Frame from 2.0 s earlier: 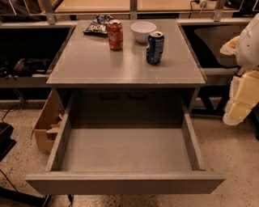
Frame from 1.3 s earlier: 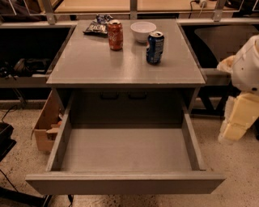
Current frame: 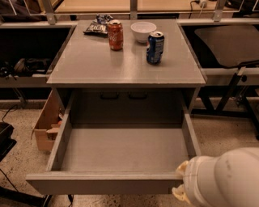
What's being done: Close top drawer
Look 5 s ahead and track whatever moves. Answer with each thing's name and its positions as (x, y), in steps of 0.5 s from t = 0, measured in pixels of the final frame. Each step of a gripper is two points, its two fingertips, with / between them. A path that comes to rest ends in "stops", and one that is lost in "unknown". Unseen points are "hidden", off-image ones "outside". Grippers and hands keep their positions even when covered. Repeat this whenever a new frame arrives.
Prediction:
gray drawer: (126, 142) (126, 142) (126, 142) (126, 142) (126, 142) (126, 138) (126, 135) (127, 132) (127, 127) (127, 121) (127, 115)
robot gripper with yellow fingers: (176, 171)/(173, 191) outside outside (183, 201)/(183, 205) (174, 192)/(173, 198) (169, 185)/(168, 192) (163, 180)/(162, 186) (162, 174)/(161, 180) (159, 164)/(158, 170) (155, 154)/(154, 159) (151, 148)/(150, 153)

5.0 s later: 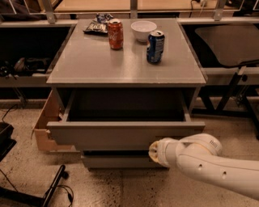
gray drawer: (127, 115) (127, 113) (127, 111) (127, 109) (126, 107) (126, 106) stops
robot gripper with yellow fingers: (151, 148)/(150, 153) (147, 140)/(146, 145) (144, 134)/(143, 139) (143, 128)/(141, 133) (141, 127)/(140, 133) (141, 126)/(140, 131) (142, 126)/(141, 131) (141, 123)/(142, 142) (140, 119)/(143, 153) (140, 119)/(141, 144) (147, 127)/(146, 141)

